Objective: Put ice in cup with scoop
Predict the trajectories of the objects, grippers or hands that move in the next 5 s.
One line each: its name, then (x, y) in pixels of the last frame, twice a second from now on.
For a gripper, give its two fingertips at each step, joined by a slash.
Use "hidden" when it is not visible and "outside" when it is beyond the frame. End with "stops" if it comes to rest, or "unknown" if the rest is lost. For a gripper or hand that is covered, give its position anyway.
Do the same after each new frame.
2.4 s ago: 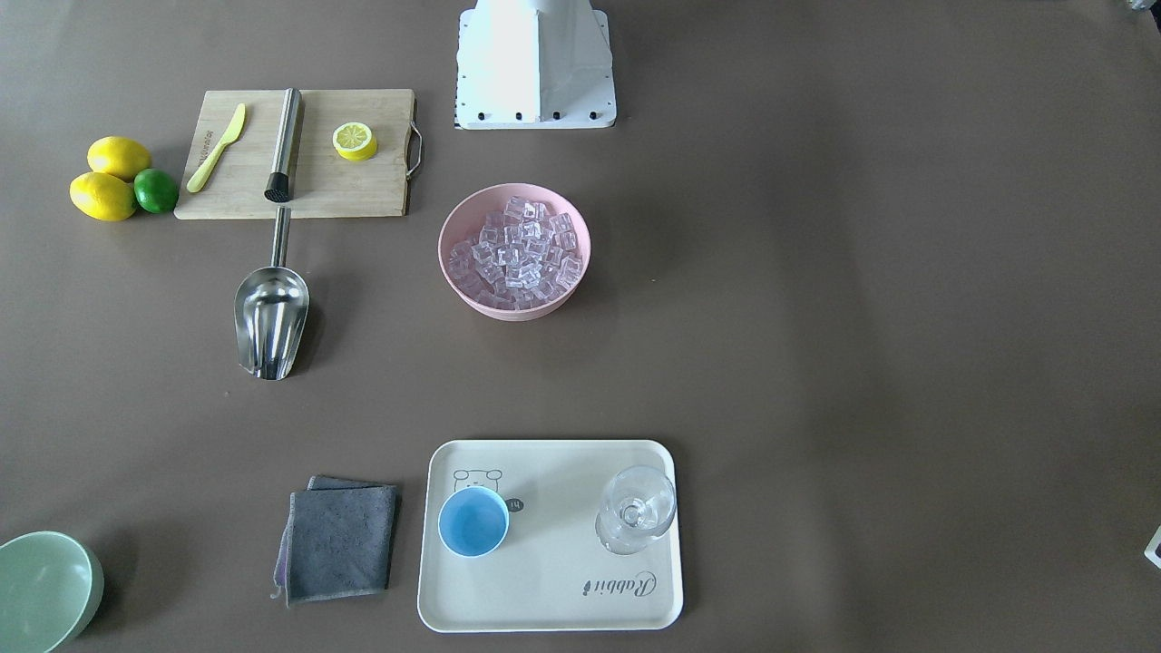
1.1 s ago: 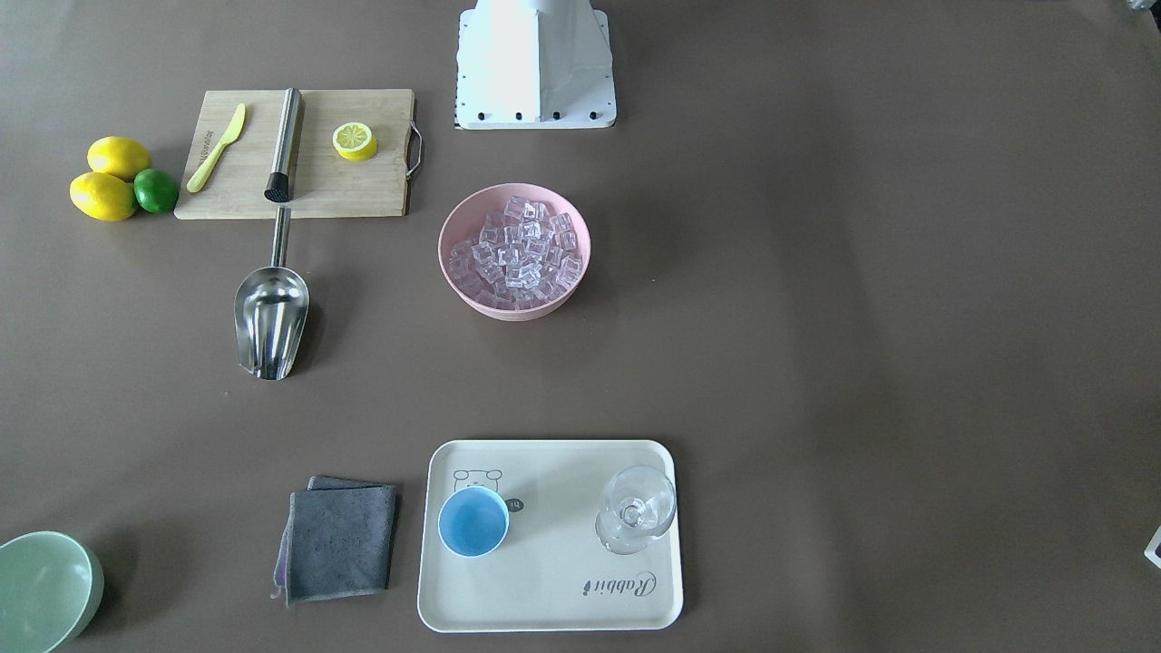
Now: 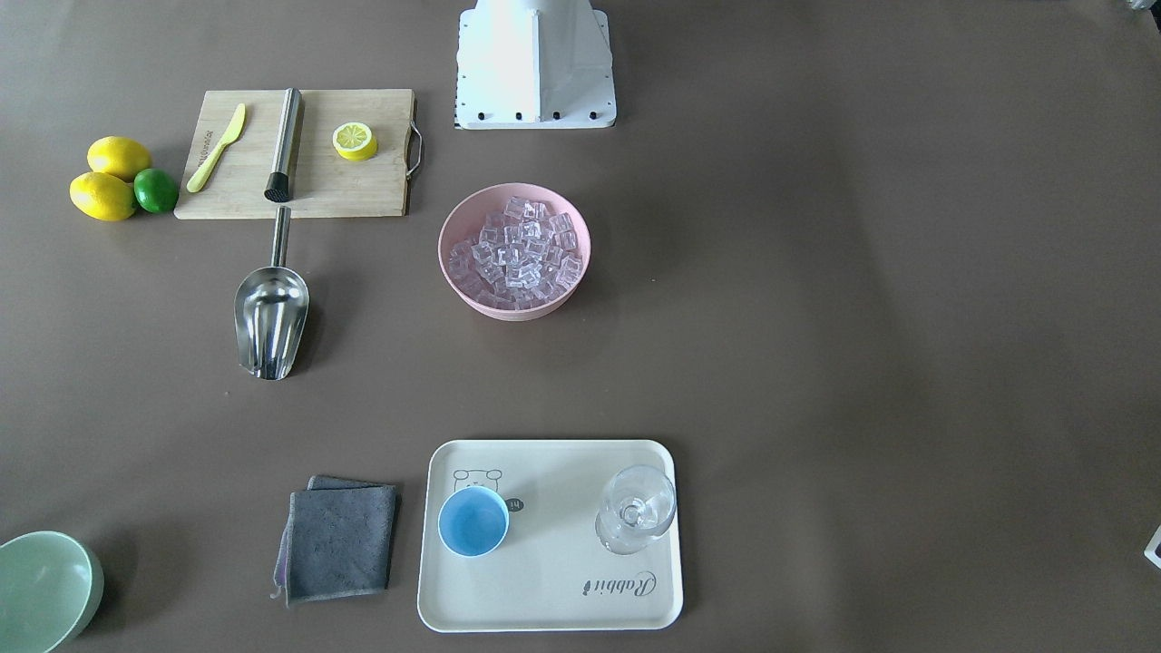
metal ice scoop: (272, 305) (272, 305) (272, 305) (272, 305) (272, 305) (272, 305) (272, 305) (272, 305) (272, 305) (266, 305) (235, 308)
robot's left gripper: outside outside outside (1134, 204)/(1078, 190) (1024, 228)/(965, 196) (940, 234)/(884, 192) (858, 218)/(804, 178) (783, 218)/(733, 174) (728, 217)/(684, 170) (686, 220)/(644, 172) (653, 210)/(615, 161)
robot's right gripper: outside (90, 236)/(14, 235) (225, 224)/(156, 227) (289, 234)/(227, 238) (309, 233)/(249, 236) (311, 235)/(253, 237) (311, 240)/(264, 242) (310, 241)/(266, 242) (308, 238)/(266, 239) (295, 235)/(280, 235) (289, 228)/(275, 229)

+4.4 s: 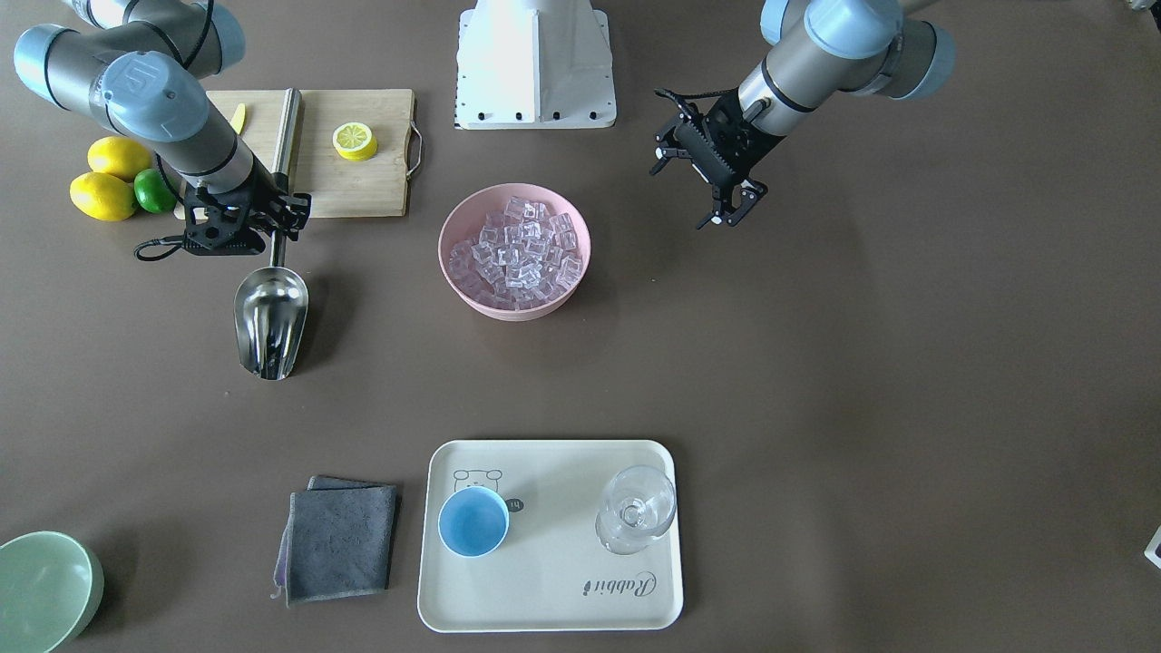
metal ice scoop: (272, 305) (241, 307) (210, 310) (188, 307) (188, 290) (187, 275) (186, 261) (185, 248) (234, 234) (316, 219) (366, 211)
robot's left gripper: (694, 220)/(652, 172) (655, 212)/(616, 164) (650, 226)/(617, 177) (647, 249)/(626, 200) (632, 258)/(620, 212) (623, 259)/(614, 213) (614, 252)/(606, 207) (618, 258)/(609, 214) (612, 267)/(603, 222) (603, 273)/(595, 228) (603, 273)/(594, 229)
robot's right gripper: (299, 235)/(276, 235) (290, 232)/(276, 232) (260, 222)/(245, 223) (179, 248)/(161, 253) (155, 224)/(139, 232) (96, 221)/(84, 234) (90, 232)/(79, 246) (83, 203)/(72, 217) (101, 184)/(91, 200) (207, 171)/(201, 187) (269, 167)/(262, 184)

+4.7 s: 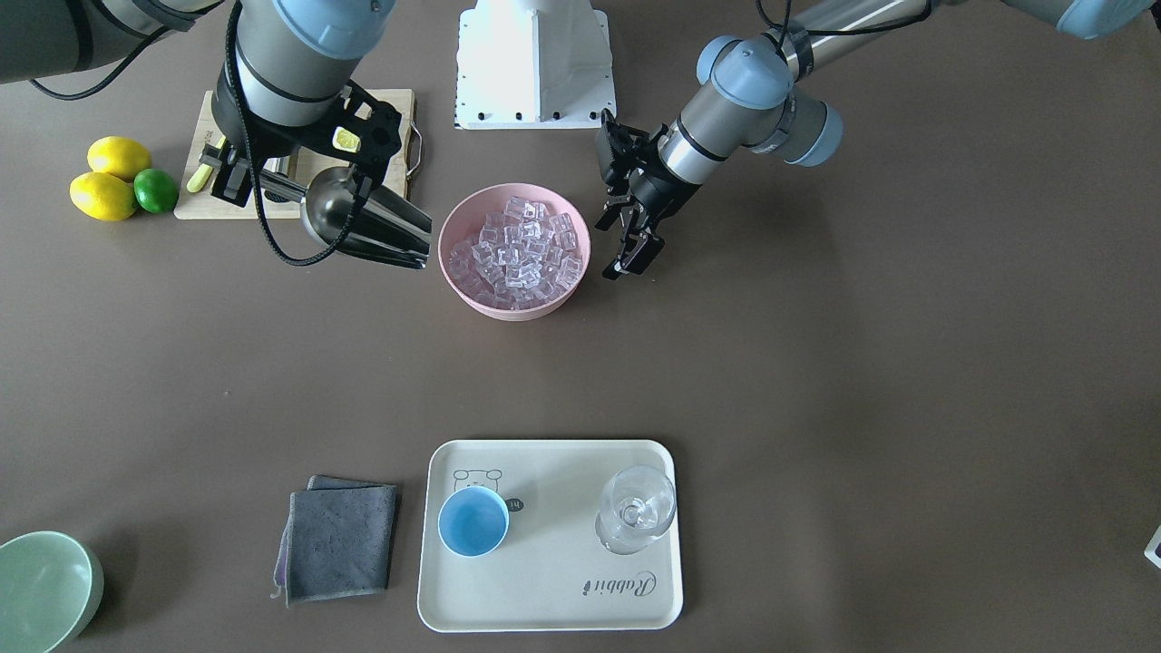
metal ice scoop: (346, 214) (376, 210) (406, 206) (431, 208) (447, 206) (458, 207) (463, 210) (469, 214) (472, 218) stops
robot's right gripper: (234, 169)/(228, 186) (281, 164)/(274, 180) (314, 141)/(306, 156) (346, 137)/(337, 151) (365, 131)/(357, 145) (376, 124)/(368, 137) (383, 131)/(376, 143) (396, 146)/(389, 159) (387, 165)/(381, 178) (379, 172)/(373, 185) (388, 183)/(383, 195)

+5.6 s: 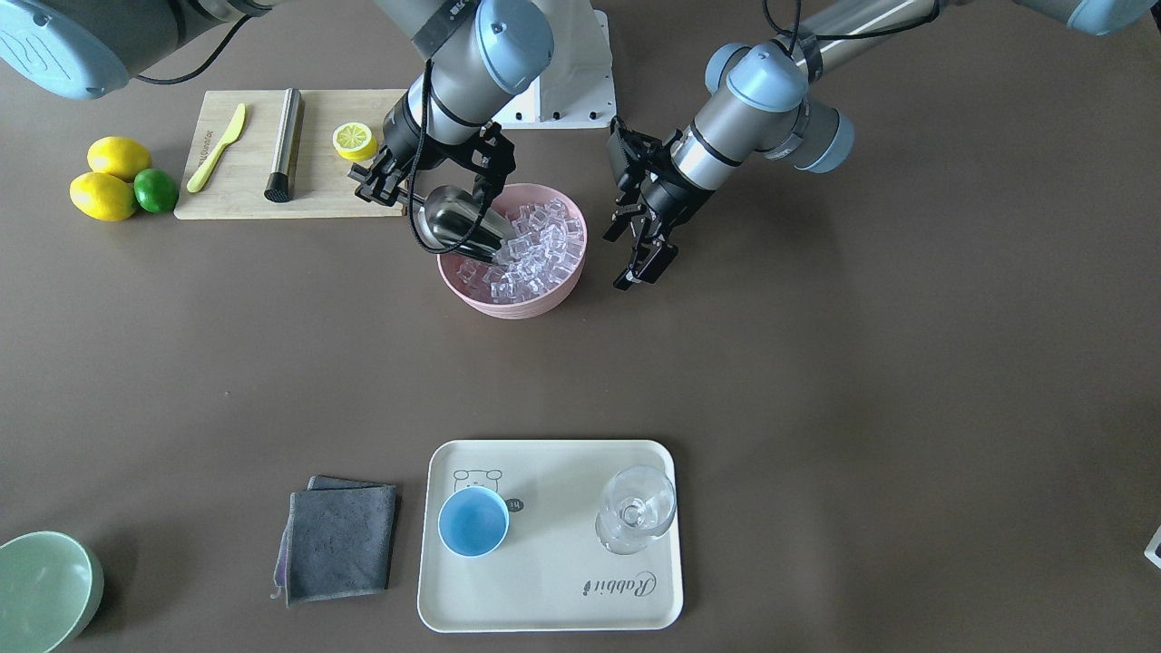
metal ice scoop: (459, 223) (456, 225) (455, 220) (455, 215) (453, 224) (455, 240) (459, 247) (463, 249) (469, 251) (475, 254) (481, 252)
clear ice cubes: (519, 252) (515, 247) (515, 238) (515, 229) (512, 240) (515, 256) (518, 261) stops
robot's right gripper: (368, 184)/(363, 196) (370, 198)/(366, 210) (373, 203)/(370, 215) (375, 196)/(372, 208) (369, 203)/(366, 215) (374, 224)/(371, 236) (381, 235)/(377, 247) (384, 233)/(381, 245) (390, 243)/(387, 256) (394, 247)/(390, 260) (402, 248)/(400, 261)

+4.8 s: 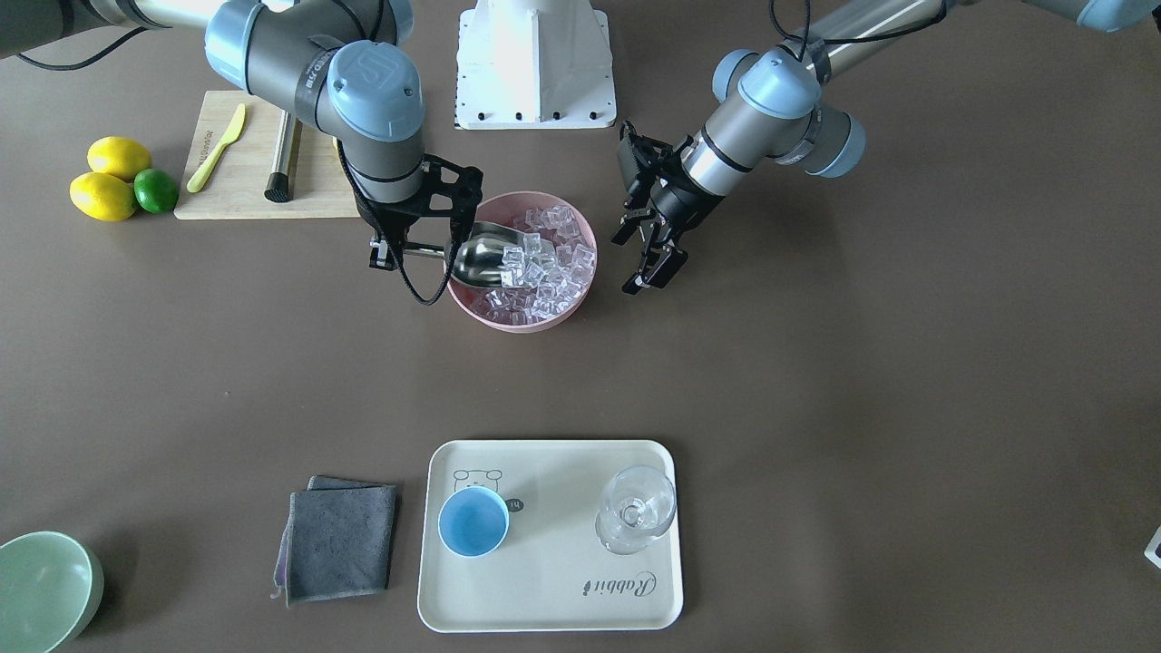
metal ice scoop: (479, 256) (484, 247) (490, 238) (488, 230) (459, 238) (434, 276) (414, 342) (395, 408) (405, 452) (424, 454) (426, 430)
clear ice cubes: (528, 263) (523, 254) (518, 244) (509, 235) (481, 247) (454, 288) (432, 357) (410, 427) (415, 476) (439, 500) (459, 514)
robot's right gripper: (399, 248)/(396, 261) (406, 248)/(404, 261) (411, 242)/(408, 255) (404, 229)/(400, 243) (381, 229)/(374, 243) (356, 234)/(345, 246) (321, 246)/(306, 255) (338, 309)/(321, 317) (379, 351)/(361, 358) (400, 329)/(381, 335) (401, 296)/(382, 302)

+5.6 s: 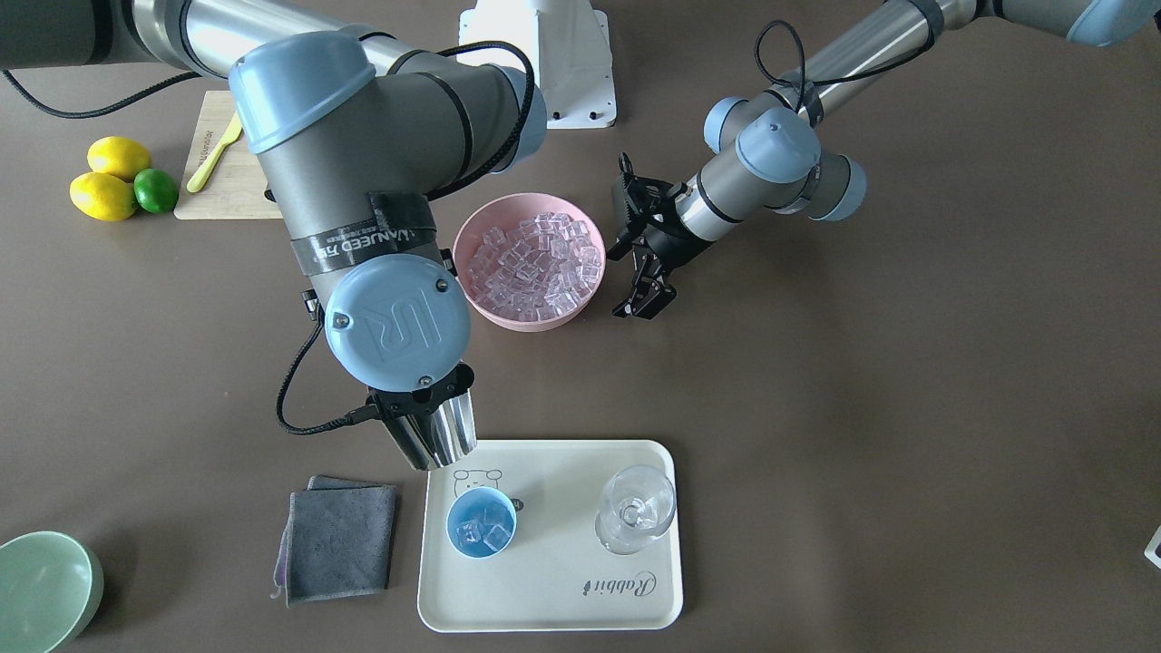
metal ice scoop: (428, 403) (420, 395) (411, 387) (350, 348) (310, 324) (278, 306) (246, 287) (246, 290) (252, 296) stops
robot's left gripper: (613, 310)/(606, 258) (612, 310)/(606, 259) (613, 309)/(606, 258) (615, 310)/(609, 259) (617, 310)/(610, 259) (623, 309)/(617, 258) (632, 309)/(625, 259) (659, 312)/(650, 261) (700, 312)/(688, 260) (761, 313)/(740, 260) (863, 301)/(826, 249)
robot's right gripper: (388, 270)/(369, 276) (389, 260)/(370, 266) (380, 257)/(361, 262) (333, 236)/(314, 240) (263, 195)/(244, 197) (221, 198)/(204, 198) (269, 202)/(254, 201) (279, 218)/(266, 218) (282, 223)/(269, 222) stops

